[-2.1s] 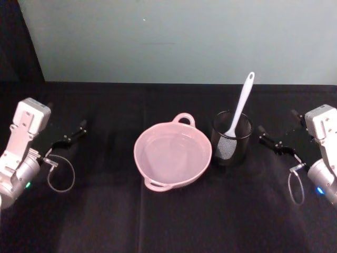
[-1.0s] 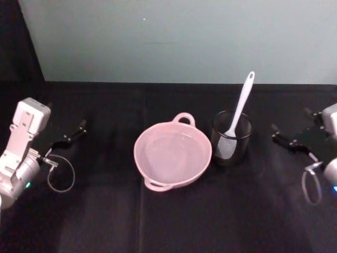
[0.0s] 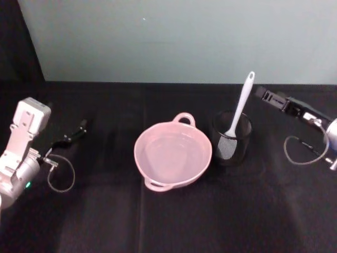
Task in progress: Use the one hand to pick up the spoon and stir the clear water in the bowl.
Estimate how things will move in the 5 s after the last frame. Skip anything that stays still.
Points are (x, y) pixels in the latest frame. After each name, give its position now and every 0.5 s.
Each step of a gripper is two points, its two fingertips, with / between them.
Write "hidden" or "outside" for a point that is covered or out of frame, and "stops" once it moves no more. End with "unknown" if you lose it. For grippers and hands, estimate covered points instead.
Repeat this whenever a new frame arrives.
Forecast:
white spatula spoon: (236, 120) (236, 120) (236, 120) (236, 120) (235, 120) (238, 112) (233, 94) (204, 77) (186, 107) (167, 131) (163, 136)
robot's right gripper: (256, 92)/(275, 96) (237, 87)/(256, 91) (232, 86)/(250, 89) (235, 86)/(247, 88) (240, 87)/(245, 88) (243, 84)/(246, 84) (254, 44)/(258, 42) (214, 28)/(218, 25) (183, 84)/(186, 81) (165, 112)/(168, 108) (162, 92)/(166, 89)

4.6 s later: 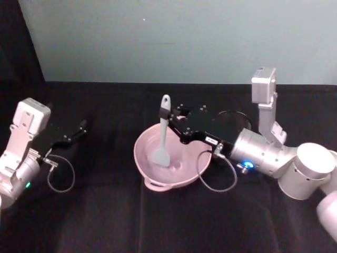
white spatula spoon: (163, 135) (163, 136) (164, 136) (163, 130) (180, 113) (180, 125) (173, 122) (183, 112) (183, 128) (168, 131) (180, 120)
robot's right gripper: (161, 112)/(163, 109) (168, 89)/(171, 86) (182, 102)/(185, 99) (157, 105)/(160, 102) (178, 80)/(182, 77) (183, 102)/(186, 99) (159, 96)/(163, 93) (184, 78)/(188, 76) (178, 108)/(182, 105) (153, 98)/(156, 95) (181, 86)/(184, 83)

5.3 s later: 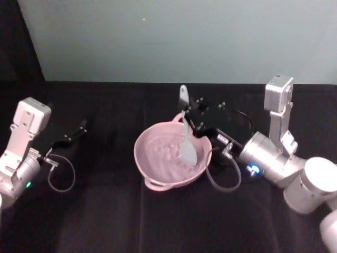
white spatula spoon: (187, 130) (158, 132) (166, 134) (173, 135) (167, 132) (183, 115) (187, 107) (184, 106) (181, 105) (178, 123) (169, 125)
robot's right gripper: (181, 102)/(184, 99) (152, 105)/(156, 102) (174, 79)/(178, 77) (183, 100)/(187, 97) (153, 104)/(156, 101) (170, 77)/(174, 74) (180, 94)/(184, 92) (150, 101)/(153, 99) (171, 76)/(175, 74) (181, 89)/(185, 87) (156, 99)/(160, 97)

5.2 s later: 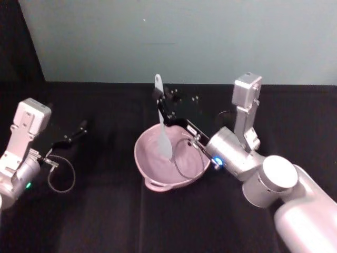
white spatula spoon: (163, 122) (187, 105) (171, 113) (155, 121) (180, 115) (174, 123) (162, 122) (175, 112) (173, 126) (158, 119) (173, 106)
robot's right gripper: (155, 91)/(158, 89) (180, 75)/(184, 73) (170, 98)/(173, 95) (148, 92)/(151, 90) (179, 76)/(183, 74) (170, 100)/(173, 97) (146, 96)/(150, 93) (169, 80)/(173, 77) (167, 98)/(170, 95) (150, 89)/(154, 86) (163, 75)/(167, 73)

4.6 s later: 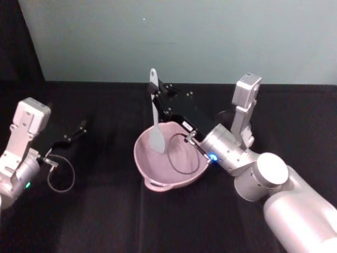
white spatula spoon: (156, 116) (177, 103) (182, 121) (178, 114) (206, 90) (236, 83) (244, 88) (240, 100) (238, 110) (236, 116) (236, 118)
robot's right gripper: (150, 86)/(153, 83) (170, 76)/(173, 73) (175, 90)/(179, 87) (174, 83)/(178, 82) (223, 41)/(226, 41) (264, 34)/(267, 35) (256, 50)/(259, 51) (250, 66)/(253, 67) (248, 77)/(251, 78) (246, 83)/(248, 83) (245, 84)/(248, 85)

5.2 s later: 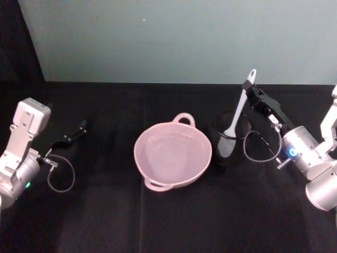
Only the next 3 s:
robot's right gripper: (245, 84)/(248, 85) (241, 82)/(250, 84) (237, 81)/(254, 85) (240, 84)/(266, 80) (260, 91)/(292, 79) (290, 98)/(325, 87) (294, 103)/(328, 94)

